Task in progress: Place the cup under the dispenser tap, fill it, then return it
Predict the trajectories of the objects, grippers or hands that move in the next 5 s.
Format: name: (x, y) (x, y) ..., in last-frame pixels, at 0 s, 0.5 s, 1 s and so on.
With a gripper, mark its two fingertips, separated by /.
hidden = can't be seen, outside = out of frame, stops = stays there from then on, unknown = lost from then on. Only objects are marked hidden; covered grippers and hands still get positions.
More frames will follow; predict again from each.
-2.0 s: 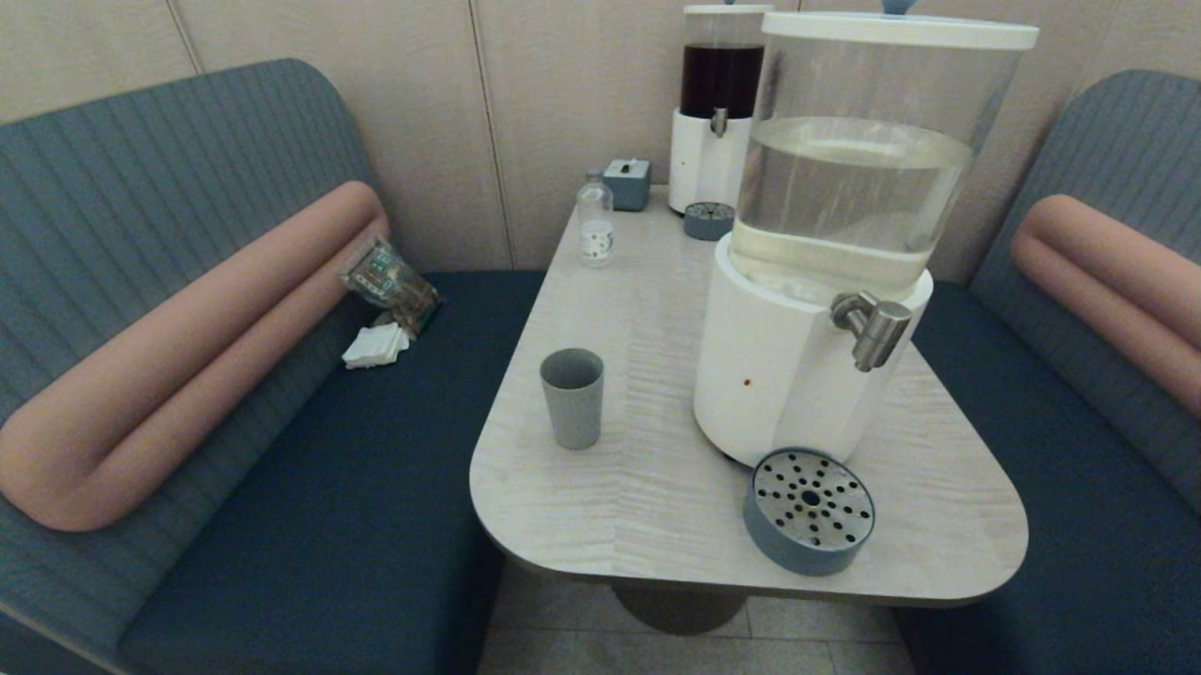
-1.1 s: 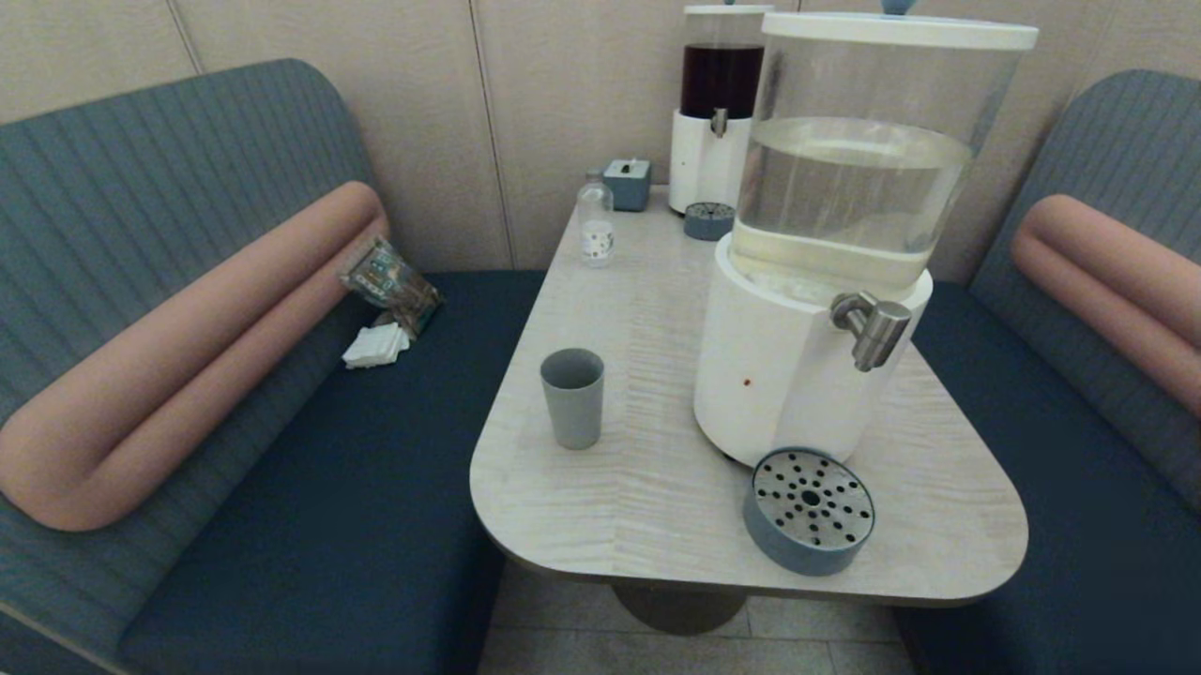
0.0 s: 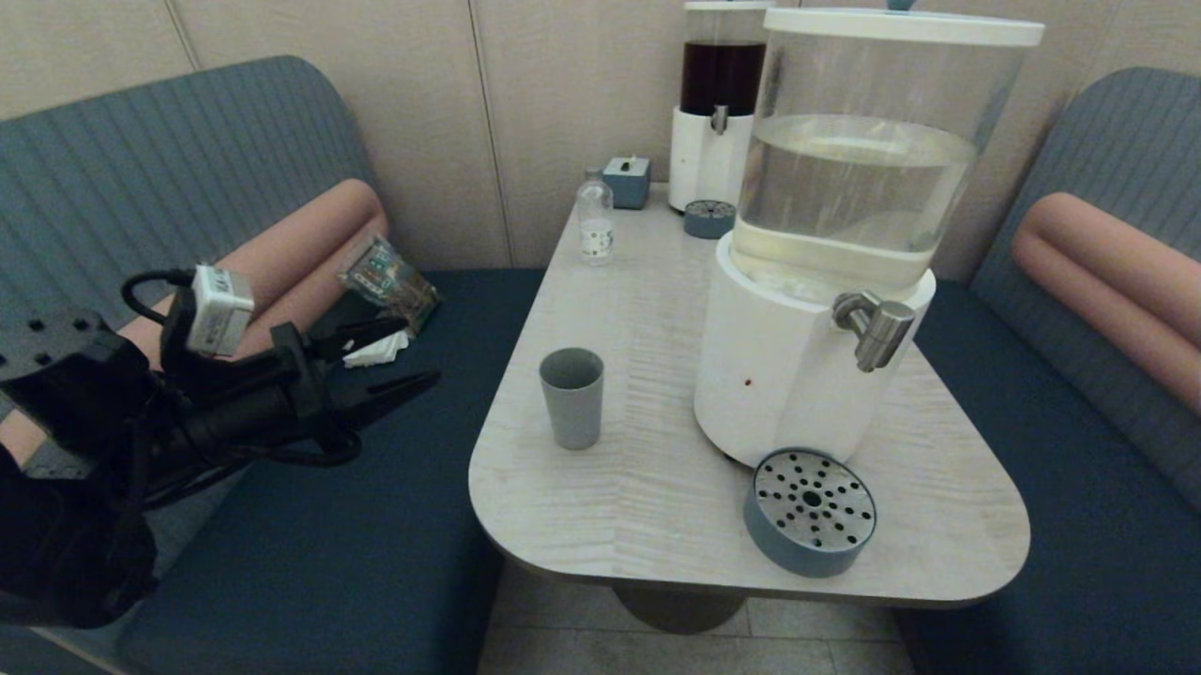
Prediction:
grey plastic cup: (572, 398) (572, 398) (572, 398) (572, 398) (572, 398) (571, 393) (569, 389) (616, 390) (700, 403) (772, 418) (803, 436)
robot's left gripper: (402, 320)/(431, 366) (453, 384)/(475, 443) (502, 389)/(523, 447) (530, 384)/(558, 436) (559, 379)/(589, 428) (569, 366)/(601, 410) (578, 370)/(599, 400) (617, 364)/(640, 402) (711, 375)/(742, 424) (787, 381)/(823, 433) (813, 408)/(849, 458)

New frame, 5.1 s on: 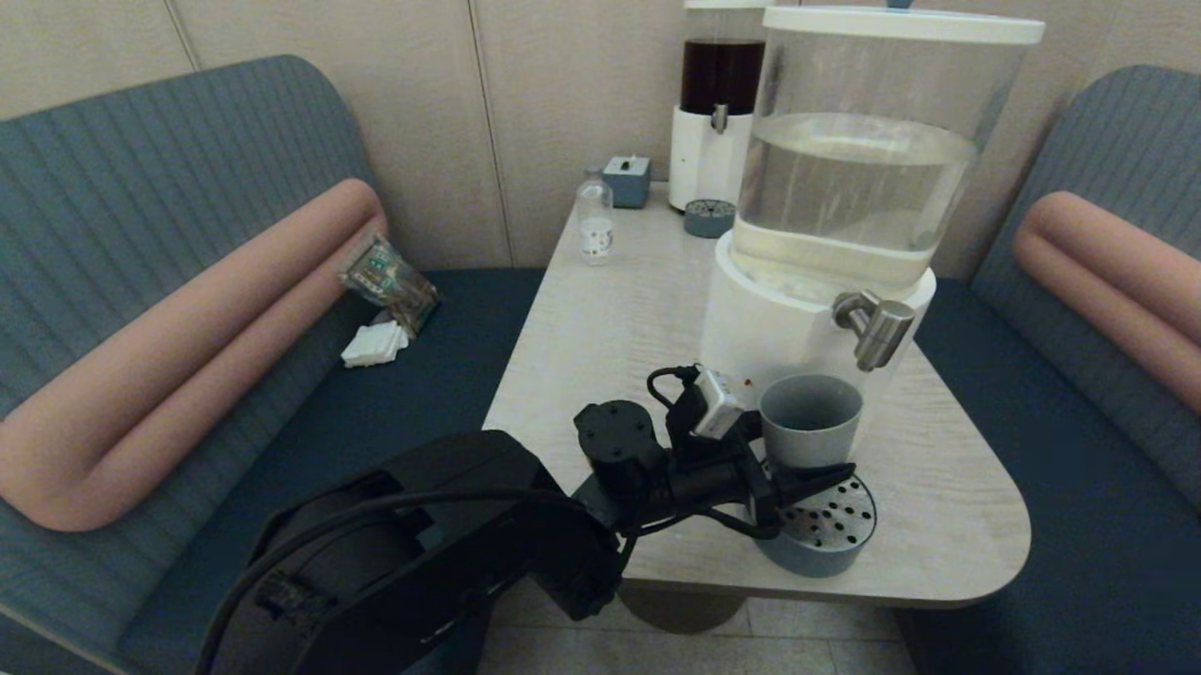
grey plastic cup: (807, 441) (809, 448) (812, 451) (821, 454) (831, 458) stops
robot's left gripper: (813, 411)/(849, 460) (813, 420)/(848, 468) (814, 424)/(849, 472) (823, 432)/(858, 481) (820, 433)/(861, 491) (817, 422)/(867, 494) (804, 428)/(860, 507) (777, 457)/(832, 542) (701, 495)/(751, 588) (517, 369)/(518, 370) outside

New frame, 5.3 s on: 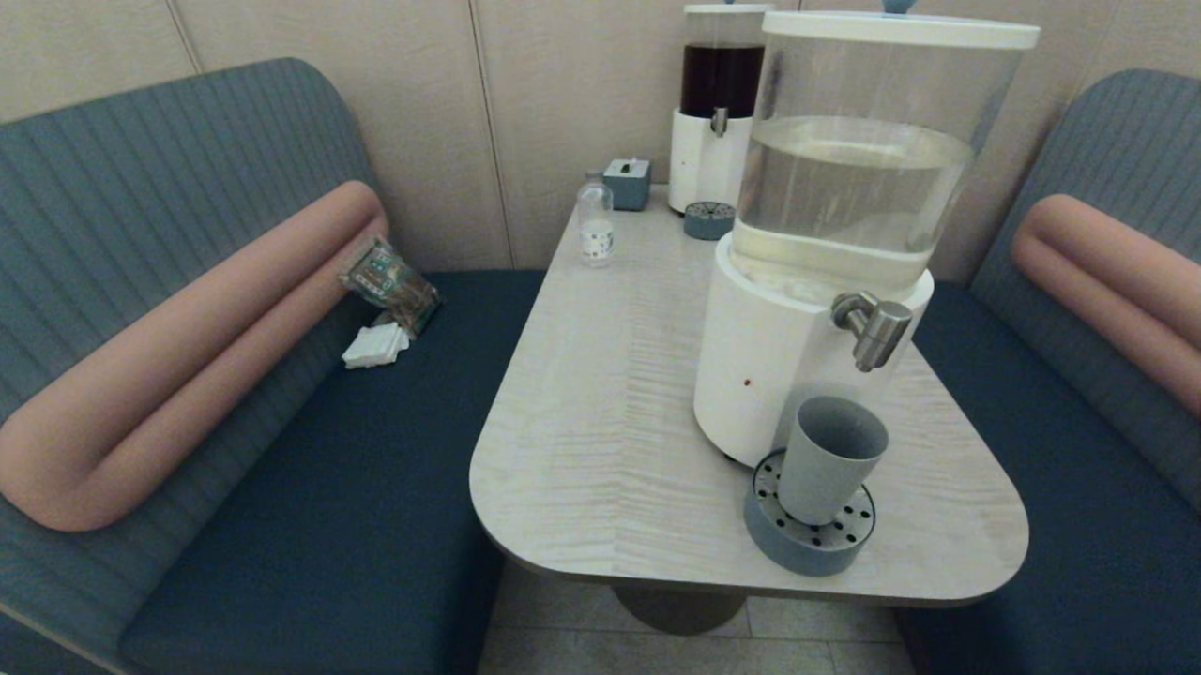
robot's right gripper: outside outside outside outside outside (1118, 210)/(1121, 211) (941, 288)/(944, 288) (909, 306)/(911, 306) (893, 299)/(895, 299) (876, 293)/(878, 293) (867, 296)/(869, 296)

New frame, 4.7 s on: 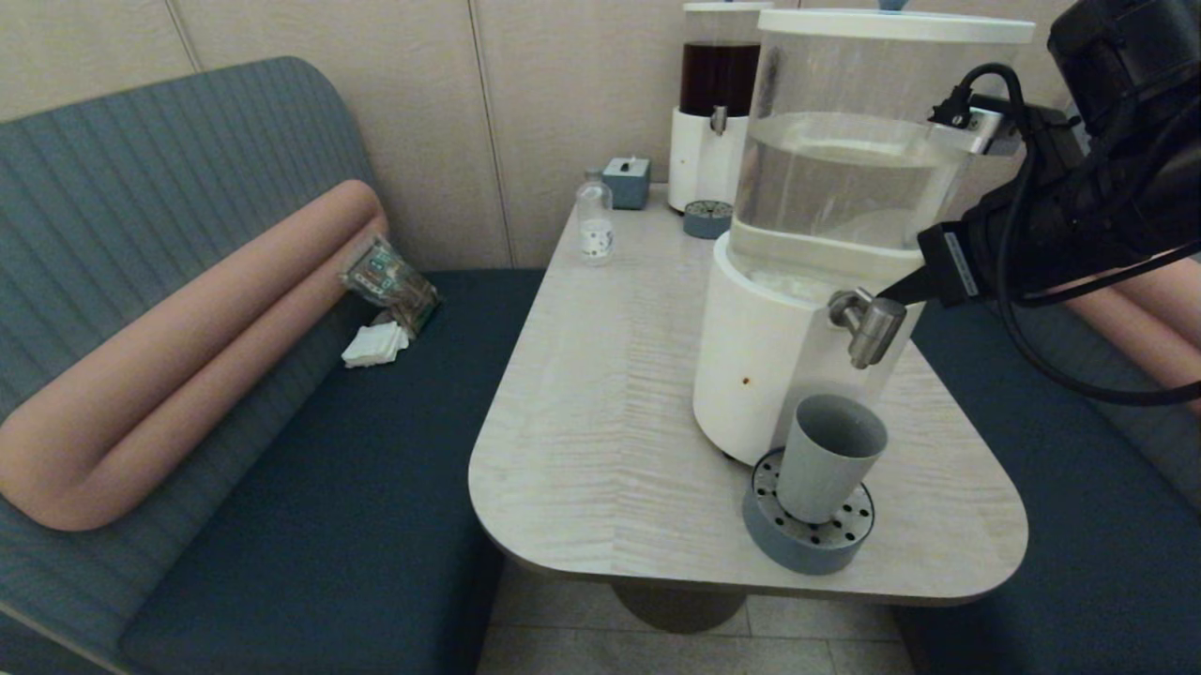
robot's right gripper: (873, 294)/(875, 294) (866, 298)/(867, 298) (866, 303)/(868, 302) (859, 284)/(861, 283) (857, 286)/(859, 285) (844, 289)/(845, 288) (842, 292)/(843, 291) (870, 286)/(871, 285) (918, 282)/(920, 282) (1150, 294)/(1152, 293) outside

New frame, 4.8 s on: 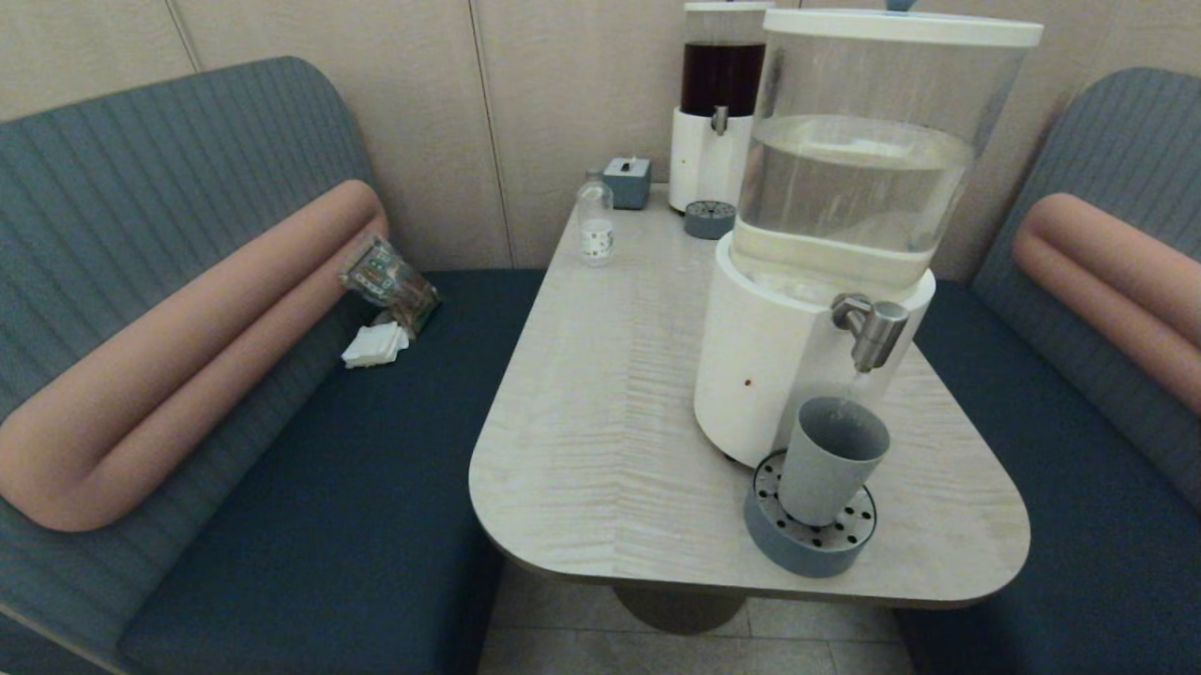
robot's left gripper: outside outside outside outside outside outside (402, 177)/(403, 176) (600, 202)/(601, 202) (644, 268)/(645, 269) (702, 265)/(702, 266) (792, 274)/(793, 275)

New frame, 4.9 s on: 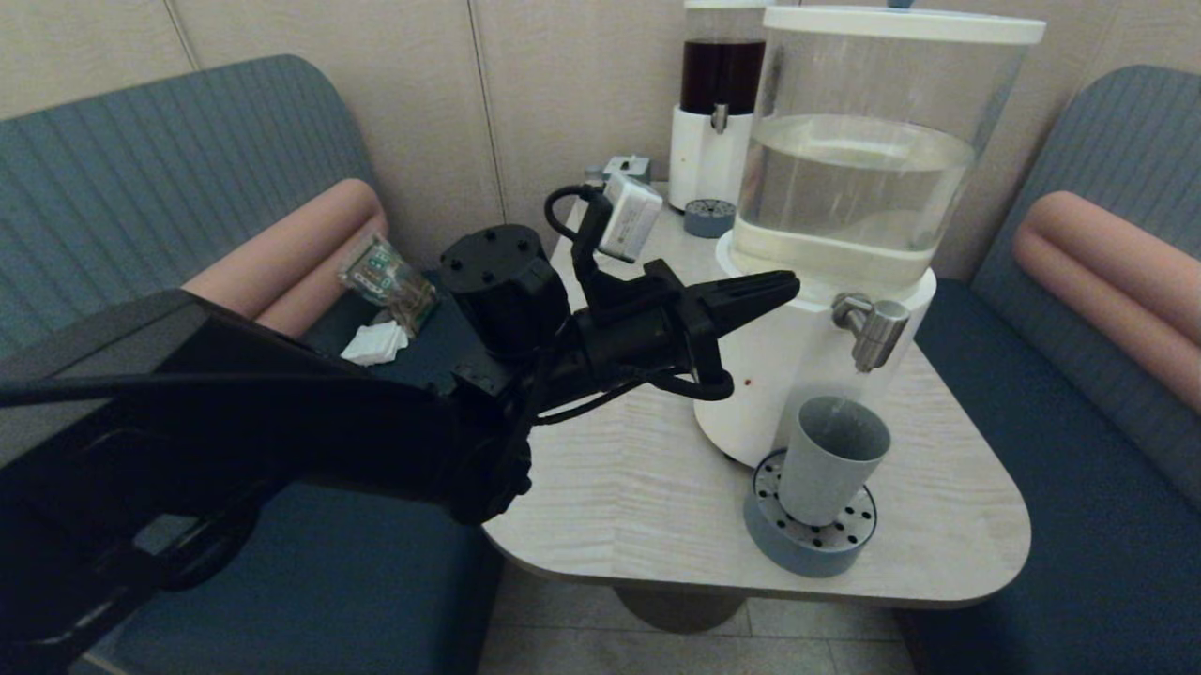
robot's left gripper: (787, 275)/(788, 276) (825, 263)/(827, 264) (858, 302)/(860, 303) (858, 306)/(859, 307) (855, 302)/(856, 303) (855, 303)/(856, 304) (857, 304)/(859, 305) (864, 292)/(865, 293) (854, 299)/(855, 300) (806, 298)/(808, 298) (813, 288)/(814, 289)

